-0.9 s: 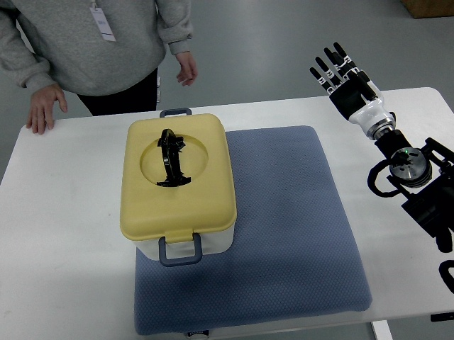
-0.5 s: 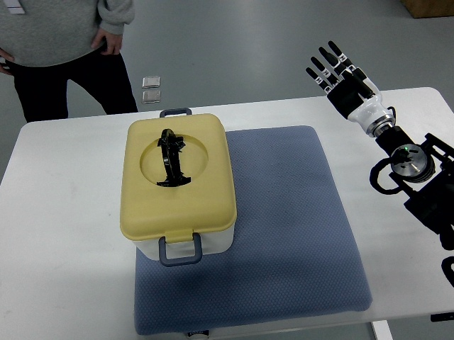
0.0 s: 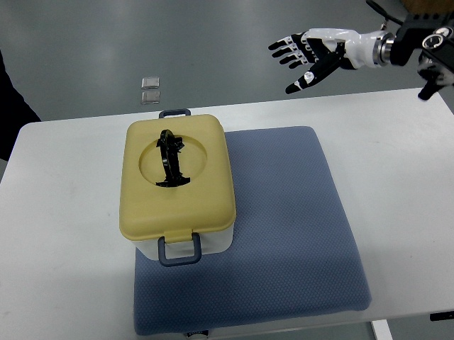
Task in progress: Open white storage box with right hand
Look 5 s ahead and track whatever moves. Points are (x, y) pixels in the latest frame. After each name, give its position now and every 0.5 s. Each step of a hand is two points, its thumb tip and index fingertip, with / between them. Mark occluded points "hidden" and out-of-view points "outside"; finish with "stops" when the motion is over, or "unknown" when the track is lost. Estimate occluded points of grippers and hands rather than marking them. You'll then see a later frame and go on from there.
yellow lid with black handle: (178, 176) (178, 176) (178, 176) (178, 176) (178, 176) (178, 176) (178, 175) (174, 172) (158, 162) (206, 99) (291, 105)
white and black robot hand: (287, 91)/(269, 48) (236, 119)/(184, 87) (208, 147)/(141, 124) (183, 161)/(114, 137) (179, 167)/(113, 144) (183, 168)/(120, 144) (179, 161)/(140, 153) (173, 146)/(154, 151) (160, 127)/(141, 133) (216, 53)/(195, 60) (302, 69)/(283, 72)

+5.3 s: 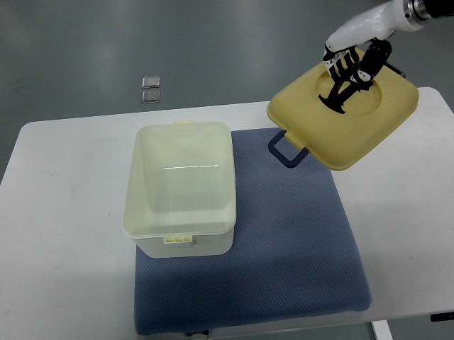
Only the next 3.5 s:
yellow lid with black handle: (343, 108) (323, 137) (305, 162) (300, 175) (301, 179) stops
white and black robot hand: (354, 79)/(336, 80) (332, 112)/(317, 114) (312, 141)/(299, 143) (302, 154)/(281, 152) (303, 150)/(257, 123) (299, 74)/(273, 22) (377, 52)/(349, 5) (377, 86)/(350, 29)

